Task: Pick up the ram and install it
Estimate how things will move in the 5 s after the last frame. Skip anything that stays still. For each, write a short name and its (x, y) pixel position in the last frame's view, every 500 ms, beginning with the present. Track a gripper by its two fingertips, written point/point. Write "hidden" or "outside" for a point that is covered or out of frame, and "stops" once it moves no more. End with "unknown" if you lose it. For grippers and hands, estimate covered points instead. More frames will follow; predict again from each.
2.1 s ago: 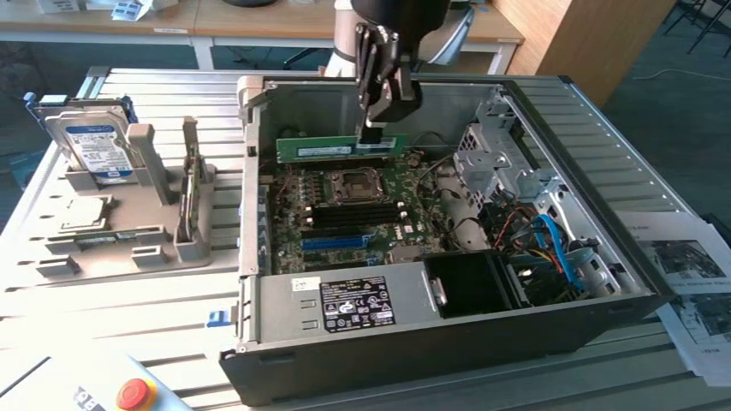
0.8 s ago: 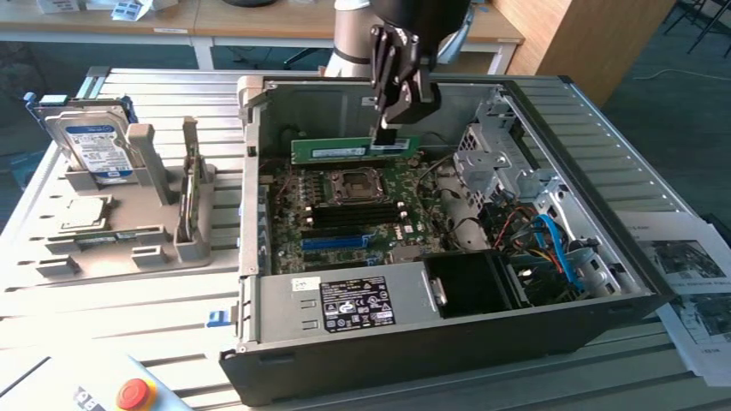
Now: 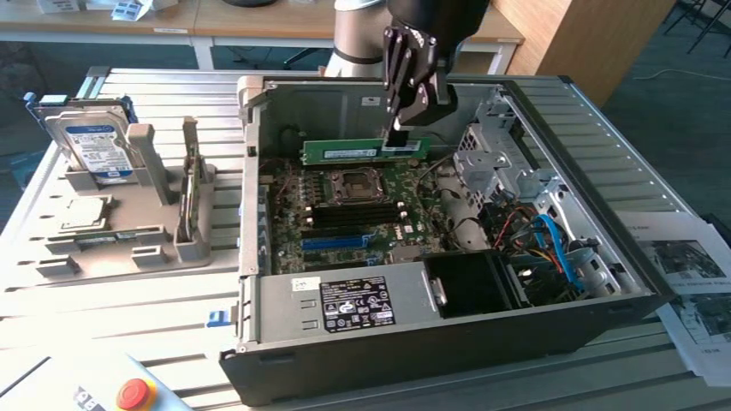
green RAM stick: (365, 151) (364, 146) (362, 140) (361, 131) (359, 123) (357, 116) (355, 111) (356, 114) (357, 117) (357, 122) (358, 124)
gripper: (393, 141)/(393, 142) (392, 138)/(392, 139) (388, 129)/(389, 130) (385, 121)/(385, 122) (382, 113)/(382, 114) (380, 105)/(380, 106) (378, 101)/(378, 102) (378, 102)/(378, 103) (378, 108)/(378, 108) (379, 112)/(379, 113) (379, 116)/(380, 117)

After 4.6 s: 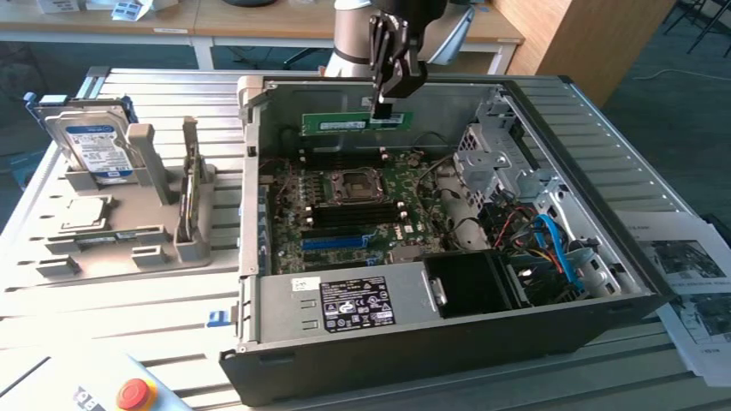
green RAM stick: (358, 123) (358, 124) (358, 125) (359, 126) (359, 127) (357, 132) (357, 137) (356, 142) (355, 146) (355, 149) (354, 153)
gripper: (379, 113)/(379, 114) (380, 116)/(380, 117) (380, 116)/(380, 117) (380, 116)/(380, 117) (380, 116)/(380, 117) (378, 123)/(379, 123) (377, 128)/(378, 129) (377, 133)/(377, 134) (376, 138)/(376, 138) (375, 142)/(375, 142) (375, 145)/(375, 146)

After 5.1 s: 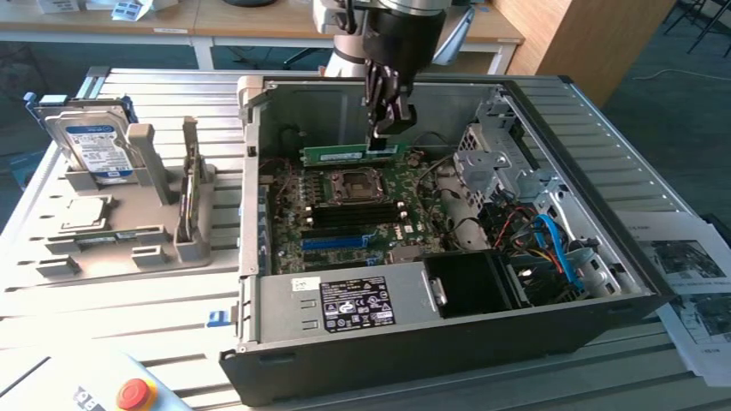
green RAM stick: (354, 154) (354, 157) (353, 160) (353, 164) (353, 168) (353, 173) (352, 177) (350, 182) (349, 185) stops
gripper: (374, 146)/(375, 147) (374, 149)/(374, 150) (373, 152)/(374, 153) (373, 156)/(373, 157) (372, 161)/(372, 161) (371, 165)/(371, 166) (370, 170)/(371, 170) (370, 173)/(370, 174) (369, 178)/(369, 178) stops

